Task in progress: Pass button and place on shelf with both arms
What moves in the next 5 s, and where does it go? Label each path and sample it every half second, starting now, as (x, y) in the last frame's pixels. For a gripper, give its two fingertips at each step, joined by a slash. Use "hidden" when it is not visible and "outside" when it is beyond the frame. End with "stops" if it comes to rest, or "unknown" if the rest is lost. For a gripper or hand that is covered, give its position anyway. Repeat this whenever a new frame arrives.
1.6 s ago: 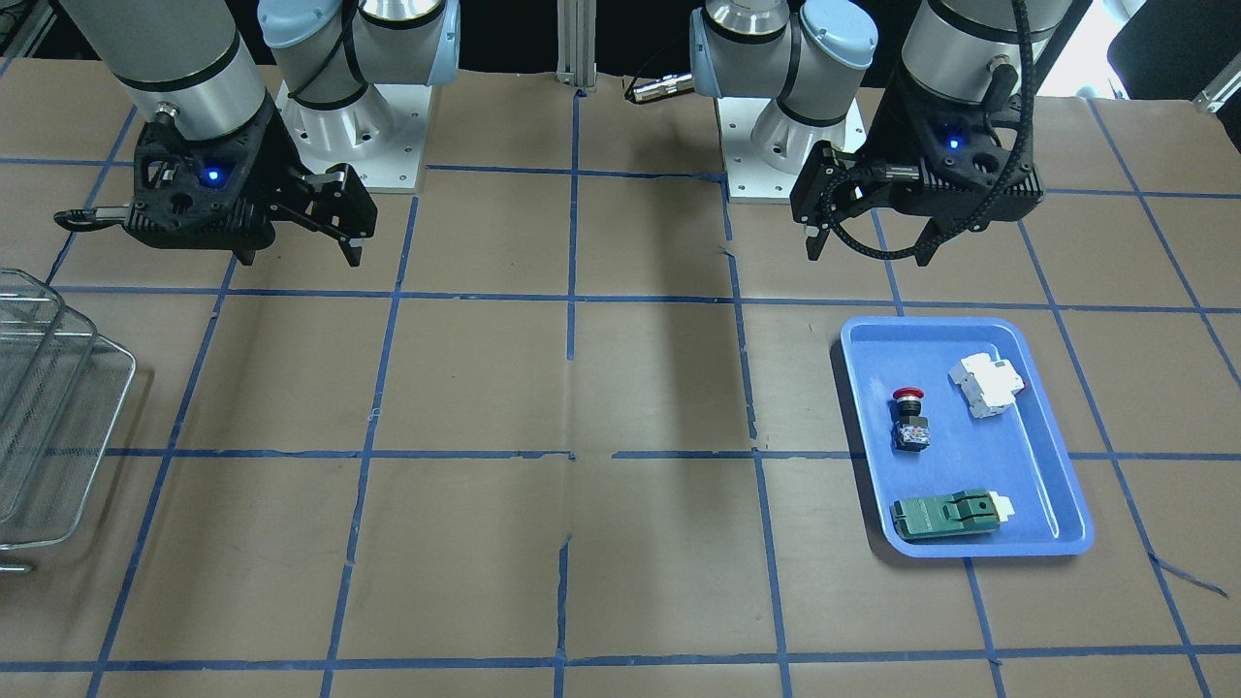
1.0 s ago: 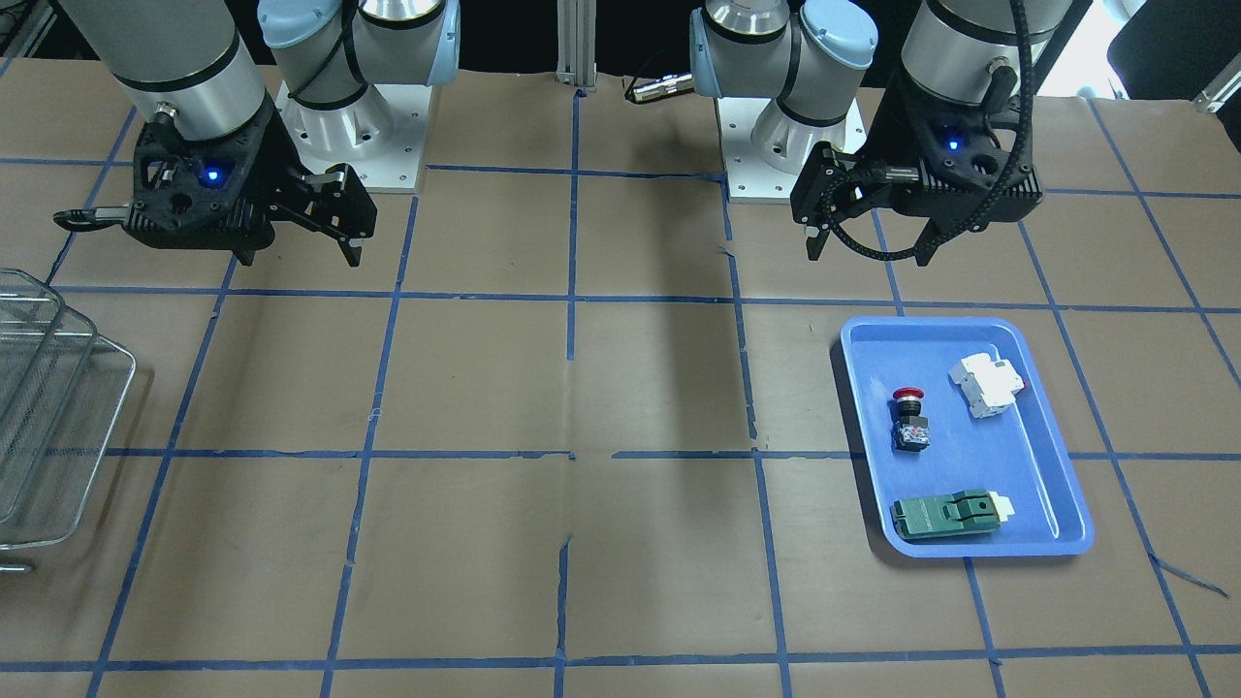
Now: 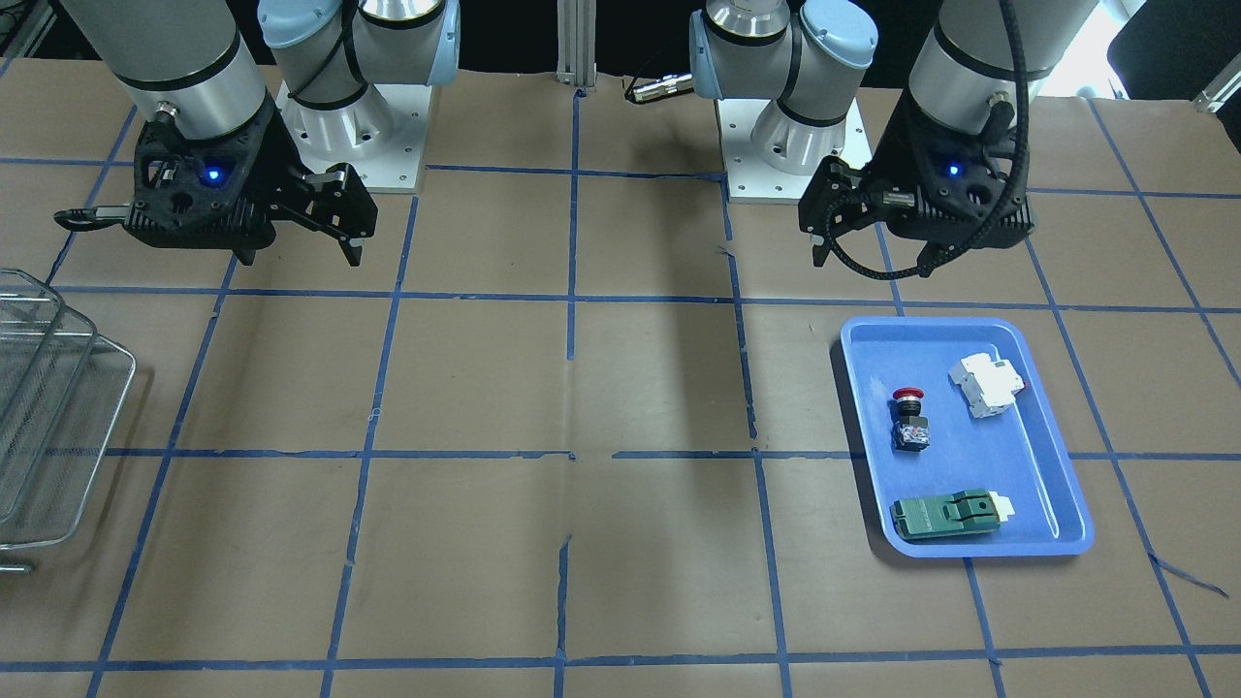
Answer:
red-capped push button: (909, 419) (909, 419) (909, 419) (909, 419) (909, 419) (909, 419) (862, 398) (695, 324) (569, 264) (546, 240) (523, 216)
robot's left gripper: (911, 271)/(817, 262) (955, 327)/(873, 315) (954, 386)/(886, 374) (932, 404)/(871, 391) (927, 412)/(869, 399) (911, 412)/(881, 405) (889, 403)/(866, 398) (711, 335)/(689, 326) (540, 243)/(524, 226) (498, 192)/(493, 171) (498, 189)/(495, 166)

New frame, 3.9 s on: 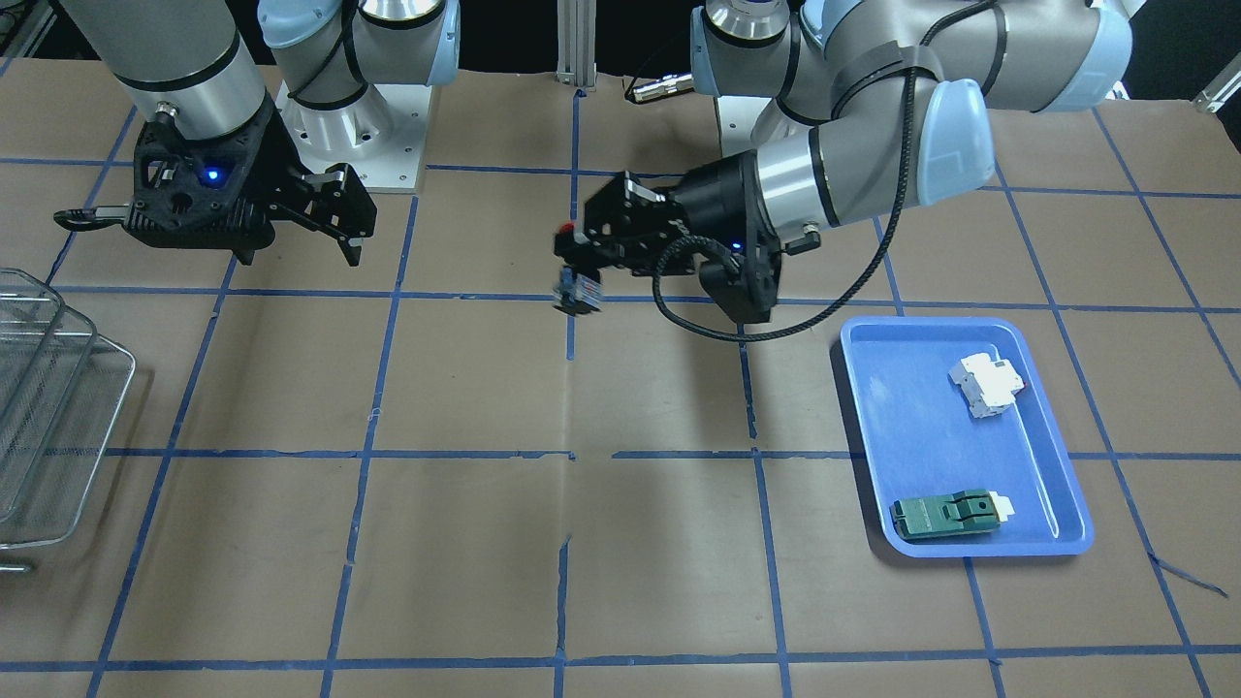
red-capped push button: (576, 271) (553, 247) (530, 223) (510, 201) stops
robot's left gripper: (579, 265)/(560, 250) (500, 200)/(493, 180) (498, 188)/(495, 165) stops
robot's right gripper: (352, 258)/(256, 257) (348, 257)/(251, 255) (339, 260)/(242, 257) (335, 264)/(239, 265) (278, 277)/(201, 299) (333, 263)/(299, 300) (383, 250)/(386, 295) (456, 215)/(465, 269) (491, 204)/(495, 259) (530, 189)/(528, 243) (536, 213)/(532, 242)

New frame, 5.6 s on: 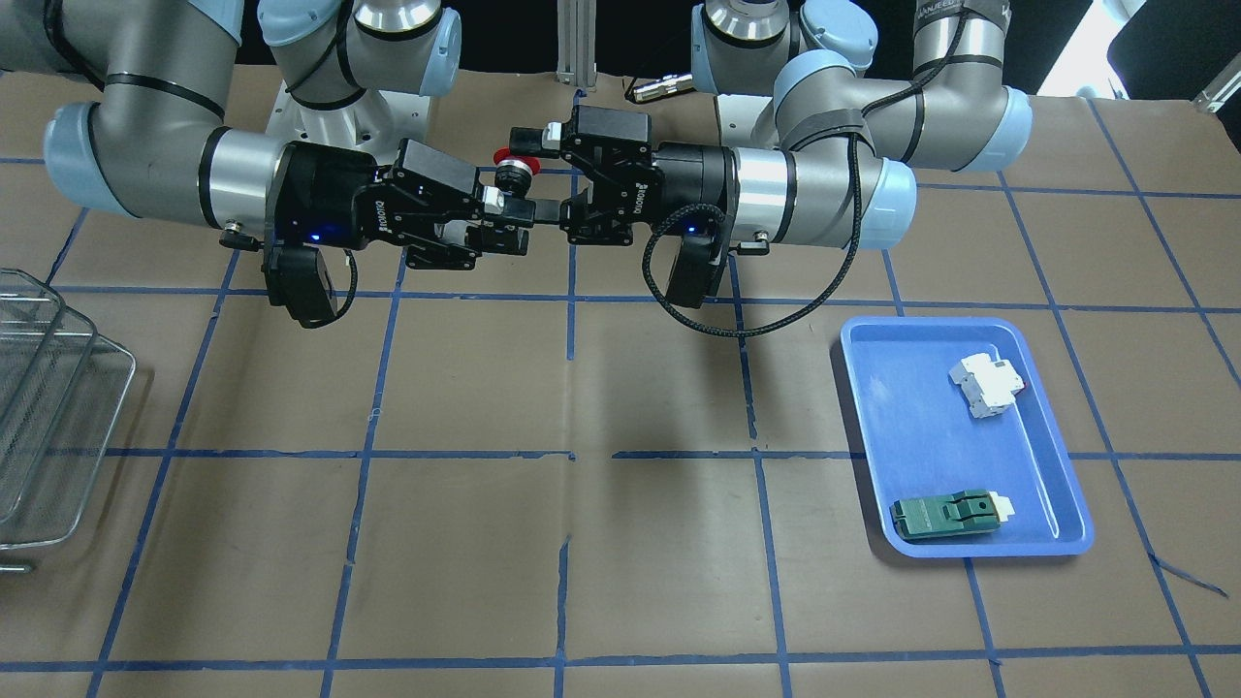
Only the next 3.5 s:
red-capped push button: (510, 198) (366, 223) (222, 249) (140, 264) hidden hidden hidden hidden
robot's left gripper: (511, 203)/(505, 143) (541, 215)/(539, 152) (659, 328)/(644, 287) (769, 376)/(713, 363) (900, 291)/(813, 285) (922, 251)/(833, 250) stops
robot's right gripper: (534, 218)/(530, 243) (474, 257)/(465, 279) (307, 300)/(278, 311) (39, 308)/outside outside outside (92, 291)/outside (297, 280)/(195, 279)

